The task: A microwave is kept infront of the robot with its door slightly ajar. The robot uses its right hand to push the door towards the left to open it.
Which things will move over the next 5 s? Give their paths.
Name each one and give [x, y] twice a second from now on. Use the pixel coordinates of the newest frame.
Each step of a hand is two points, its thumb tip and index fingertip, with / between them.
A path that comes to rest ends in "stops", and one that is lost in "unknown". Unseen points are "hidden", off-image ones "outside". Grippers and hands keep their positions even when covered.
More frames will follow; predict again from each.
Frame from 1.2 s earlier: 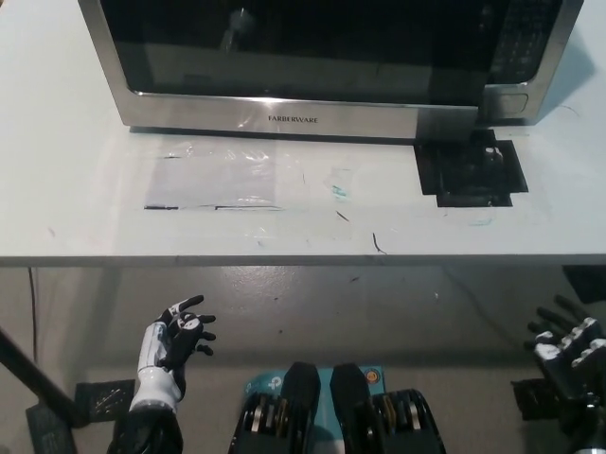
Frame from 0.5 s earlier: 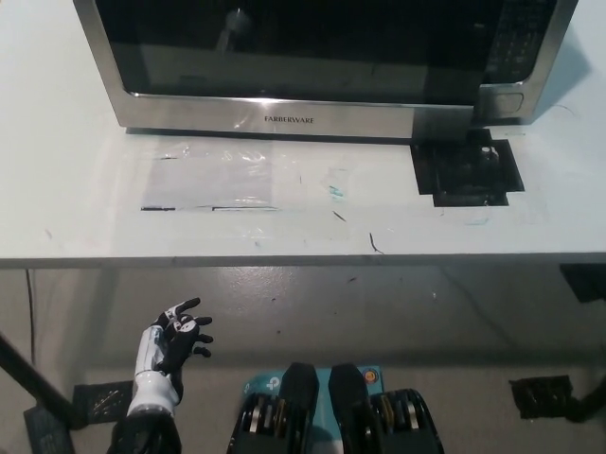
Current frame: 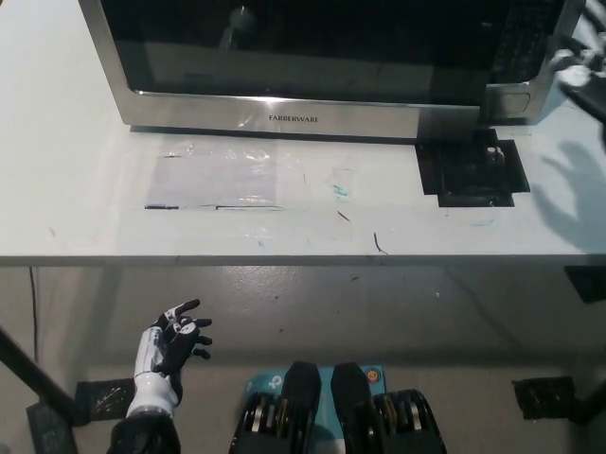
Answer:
microwave door with steel frame: [294, 61] [294, 61] [294, 61] [292, 60] [290, 60] [282, 60] [284, 59] [278, 62] [279, 75] [281, 105] [258, 140]
left robot hand: [210, 322]/[199, 302] [211, 325]/[200, 305] [212, 325]/[201, 305] [213, 328]/[202, 308] [214, 333]/[204, 310] [216, 334]/[205, 312] [219, 335]/[209, 313] stops
right robot hand: [555, 42]/[580, 6] [479, 60]/[515, 6] [491, 64]/[527, 4] [495, 59]/[530, 4] [494, 53]/[526, 6] [482, 59]/[515, 8] [468, 58]/[505, 12] [462, 66]/[503, 24] [471, 112]/[514, 65] [454, 196]/[494, 142] [419, 268]/[449, 211]

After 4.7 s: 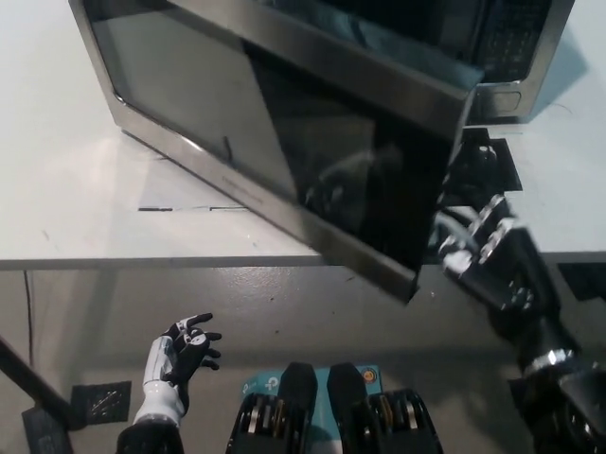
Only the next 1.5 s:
microwave door with steel frame: [282, 118] [242, 154] [191, 183] [145, 204]
right robot hand: [439, 234]/[481, 178] [405, 290]/[428, 233] [449, 300]/[475, 241] [507, 338]/[532, 294]

